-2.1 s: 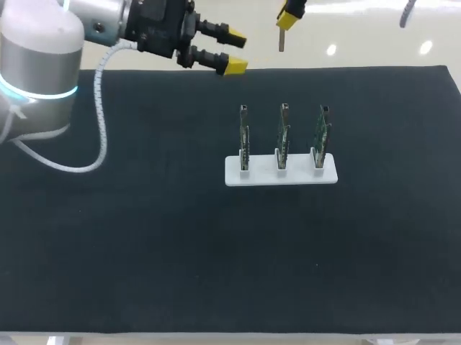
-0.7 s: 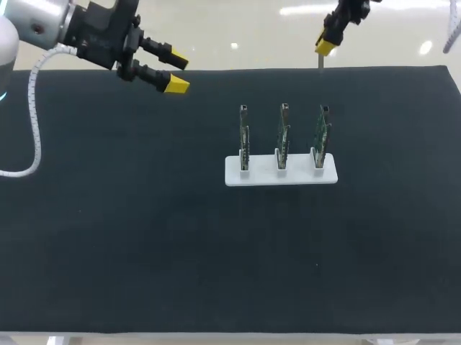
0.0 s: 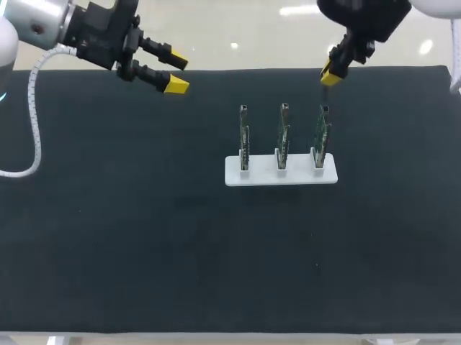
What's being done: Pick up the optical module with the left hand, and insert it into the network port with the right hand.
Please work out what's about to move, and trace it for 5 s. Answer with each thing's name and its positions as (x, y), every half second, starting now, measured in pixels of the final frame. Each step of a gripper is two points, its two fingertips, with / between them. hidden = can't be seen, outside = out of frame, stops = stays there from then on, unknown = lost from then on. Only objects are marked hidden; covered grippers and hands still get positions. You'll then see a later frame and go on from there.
metal optical module: (326, 92) (327, 98) stops
robot's right gripper: (327, 82)/(327, 77) (328, 89)/(328, 84) (327, 91)/(327, 86) (327, 94)/(327, 89) (328, 92)/(328, 87) stops

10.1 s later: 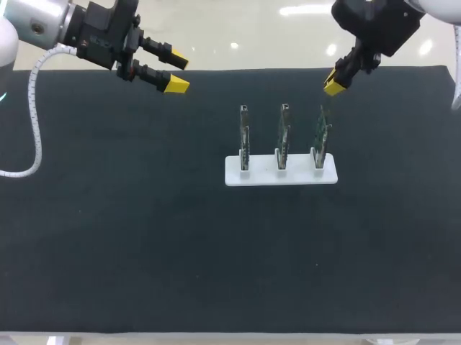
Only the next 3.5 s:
robot's right gripper: (330, 92)/(331, 88) (329, 92)/(329, 88) (327, 94)/(328, 89) (328, 93)/(329, 86) (329, 83)/(331, 68) (330, 80)/(330, 79) (329, 85)/(329, 84) (327, 92)/(327, 92)

